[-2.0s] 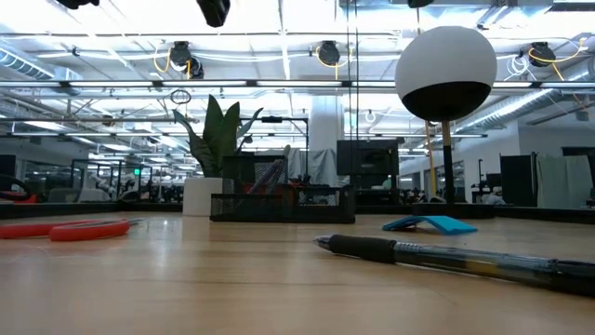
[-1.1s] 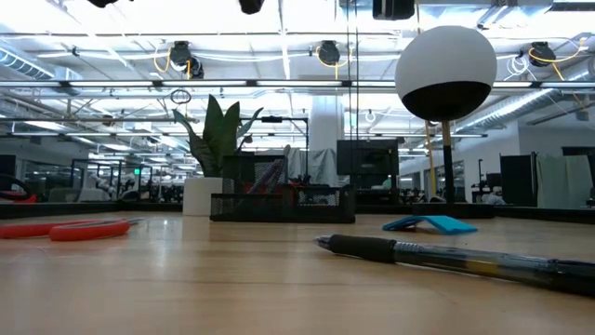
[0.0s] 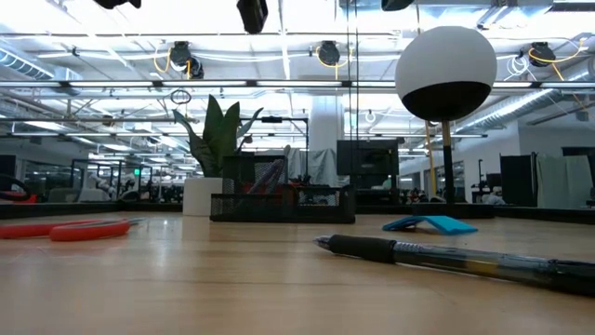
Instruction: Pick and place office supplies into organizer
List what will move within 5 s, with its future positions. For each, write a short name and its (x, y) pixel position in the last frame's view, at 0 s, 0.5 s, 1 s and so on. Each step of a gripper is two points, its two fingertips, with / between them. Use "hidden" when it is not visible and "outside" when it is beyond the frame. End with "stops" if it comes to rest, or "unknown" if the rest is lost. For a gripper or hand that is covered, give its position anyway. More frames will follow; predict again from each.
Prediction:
gray marker: hidden hidden (309, 2) (292, 44) (286, 78) (293, 99) (274, 124) (274, 145) (265, 181) stops
robot's left gripper: outside outside outside outside outside (216, 1)/outside (230, 35)/(230, 26) (224, 22)/(224, 12) stops
robot's right gripper: outside outside outside (284, 14)/(286, 14) (285, 61)/(286, 61) (293, 73)/(295, 74) (268, 102)/(270, 102) (272, 118)/(274, 118) (270, 114)/(275, 114) (268, 83)/(272, 84) (269, 36)/(273, 39)

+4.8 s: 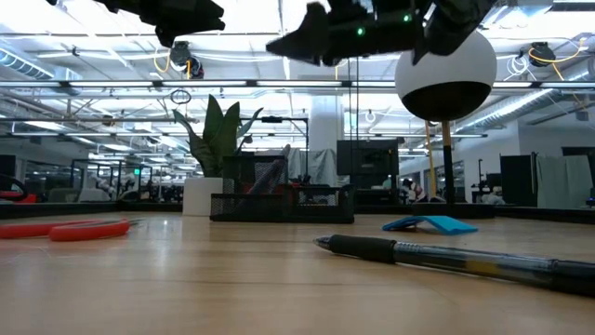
robot's left gripper: (224, 21)/(223, 10) (222, 15)/(220, 3) (218, 4)/outside outside stops
robot's right gripper: (270, 46)/(274, 49) (267, 36)/(271, 42) (265, 7)/(269, 15) outside outside/(318, 8) (377, 82)/(387, 96) (411, 147)/(420, 148) (390, 139)/(404, 144) (433, 250)/(443, 245) (467, 293)/(474, 283) (462, 296)/(464, 286)

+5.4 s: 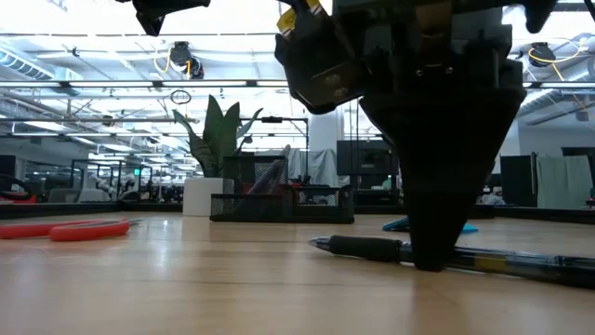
black retractable pen: (460, 259) (452, 256) (383, 153) (289, 60) (253, 34) (256, 24) (260, 13) (263, 3) (258, 5) (256, 6) (250, 4)
robot's right gripper: (443, 291)/(443, 283) (445, 288)/(444, 287) (373, 150)/(373, 151) (278, 46)/(279, 46) (243, 12)/(244, 12) outside outside outside outside outside outside

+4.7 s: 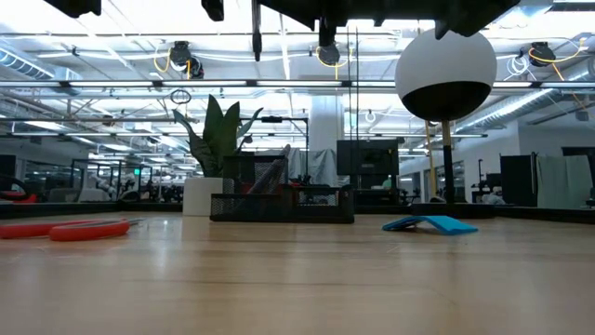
black retractable pen: (256, 6) (245, 2) (223, 1) hidden hidden hidden hidden hidden hidden hidden hidden

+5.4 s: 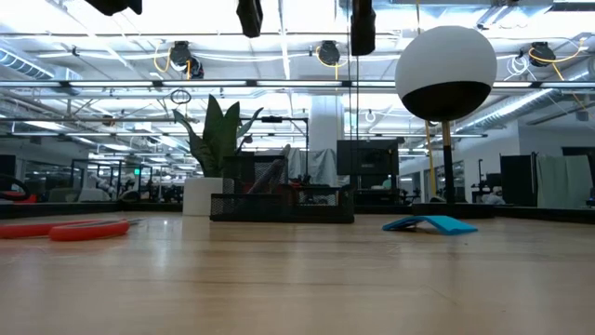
black retractable pen: hidden hidden hidden hidden (276, 49) (274, 84) (272, 119) (271, 163) (273, 175) stops
robot's left gripper: outside outside outside outside (198, 15)/outside (196, 16)/outside (196, 18)/outside (196, 18)/outside (196, 15)/outside outside (171, 47)/(153, 20)
robot's right gripper: outside outside outside outside (259, 40)/(261, 41) (257, 73)/(259, 74) (261, 117)/(263, 118) (261, 124)/(265, 125) (258, 109)/(264, 110) (257, 42)/(261, 46) (265, 20)/(269, 25)

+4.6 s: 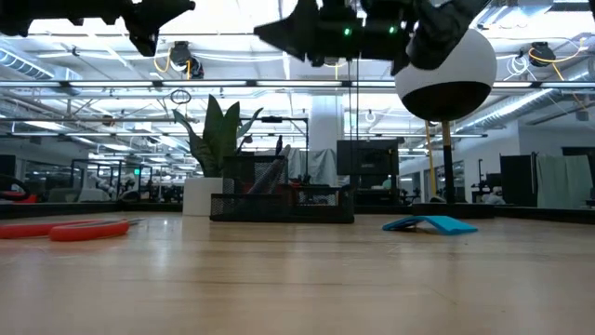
red-handled scissors: (69, 229) (69, 229) (69, 229) (68, 229) (67, 229) (66, 229) (60, 228) (73, 219) (77, 202) (79, 222) (64, 236)
robot's left gripper: outside (163, 52)/(142, 26) (126, 101)/(89, 81) (59, 179)/outside (35, 231)/outside (26, 251)/outside outside (2, 254)/outside (9, 221)/(4, 222) (47, 101)/(47, 101) (44, 84)/(37, 80)
robot's right gripper: (258, 31)/(262, 36) (265, 20)/(269, 25) (265, 27)/(269, 31) (265, 28)/(268, 33) (265, 29)/(268, 34) (265, 30)/(268, 35) (265, 31)/(268, 35) (265, 31)/(268, 35) (276, 15)/(279, 18) outside outside

